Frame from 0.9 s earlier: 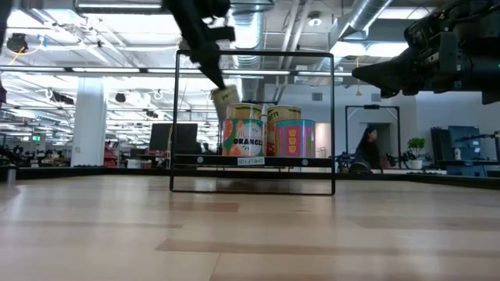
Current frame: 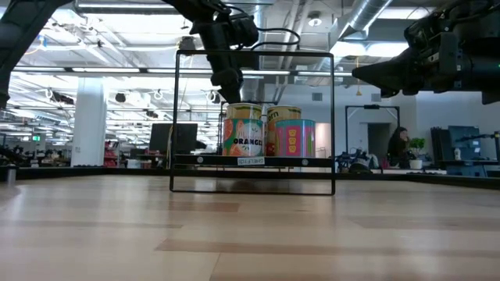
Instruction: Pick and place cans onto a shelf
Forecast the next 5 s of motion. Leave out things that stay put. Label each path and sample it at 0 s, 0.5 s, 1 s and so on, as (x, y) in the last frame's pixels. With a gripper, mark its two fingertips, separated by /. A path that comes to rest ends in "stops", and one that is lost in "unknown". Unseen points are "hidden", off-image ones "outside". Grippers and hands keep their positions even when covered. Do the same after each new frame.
robot's left gripper: (241, 114)/(241, 114) (240, 121)/(240, 121) (243, 120)/(243, 120) (244, 120)/(244, 120) (254, 99)/(254, 99) (234, 85)/(234, 85) (187, 82)/(187, 82) (161, 83)/(161, 83) (145, 84)/(145, 84) (138, 73)/(138, 73) (139, 74)/(139, 74)
robot's right gripper: (354, 73)/(353, 73) (354, 72)/(353, 73) (354, 71)/(353, 72) (354, 72)/(353, 72) (354, 71)/(353, 71) (354, 70)/(354, 70) (352, 83)/(352, 83) (360, 101)/(360, 101) (368, 94)/(368, 94) (373, 88)/(373, 88) (383, 79)/(383, 79)

